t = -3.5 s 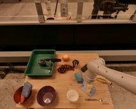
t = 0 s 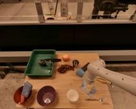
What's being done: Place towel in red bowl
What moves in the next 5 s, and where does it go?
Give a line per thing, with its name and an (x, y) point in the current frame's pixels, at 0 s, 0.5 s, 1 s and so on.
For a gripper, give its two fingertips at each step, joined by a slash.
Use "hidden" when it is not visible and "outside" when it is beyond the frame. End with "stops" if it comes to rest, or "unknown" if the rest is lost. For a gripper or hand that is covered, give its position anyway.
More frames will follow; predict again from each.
light blue towel: (89, 89) (89, 88) (90, 88) (90, 88) (86, 88) (82, 88) (78, 89) (74, 89) (70, 89) (66, 89) (62, 90)
robot's right gripper: (87, 90)/(83, 77) (88, 91)/(84, 78) (87, 89)/(84, 80) (86, 85)/(86, 84) (86, 84)/(86, 83) (85, 83)/(85, 81) (82, 81)/(82, 80) (78, 81)/(77, 80) (74, 83)/(73, 81) (68, 85)/(67, 83) (62, 87)/(61, 85)

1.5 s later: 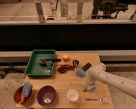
light blue towel: (90, 88) (86, 88) (82, 88) (78, 89) (74, 89) (70, 89) (66, 89) (62, 90) (58, 90) (54, 90) (51, 90)
robot's right gripper: (86, 85)/(86, 84) (86, 84)/(86, 83) (85, 83)/(85, 81) (82, 81)/(82, 80) (78, 81)/(77, 80) (74, 83)/(73, 81) (68, 85)/(67, 83) (62, 87)/(61, 85) (57, 88)/(57, 87) (53, 89)/(52, 88) (49, 89)/(49, 88)

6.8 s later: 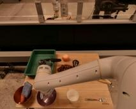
light blue towel: (47, 93) (42, 86) (39, 87) (36, 88) (32, 89) (29, 91) (26, 92) (25, 92) (21, 92) (20, 93) (19, 94)
robot's right gripper: (45, 92)/(44, 91) (39, 87)/(38, 86) (33, 85)/(32, 85) (26, 84)/(25, 84) (20, 87)/(18, 87) (21, 88)/(20, 88) (23, 89)/(22, 89) (25, 90)/(24, 89) (22, 90)/(21, 89) (13, 94)/(12, 94) (17, 96)/(10, 96)

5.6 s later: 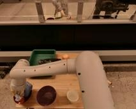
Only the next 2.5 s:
robot's right gripper: (25, 94)/(6, 95) (25, 93)/(6, 94) (25, 92)/(6, 92) stops

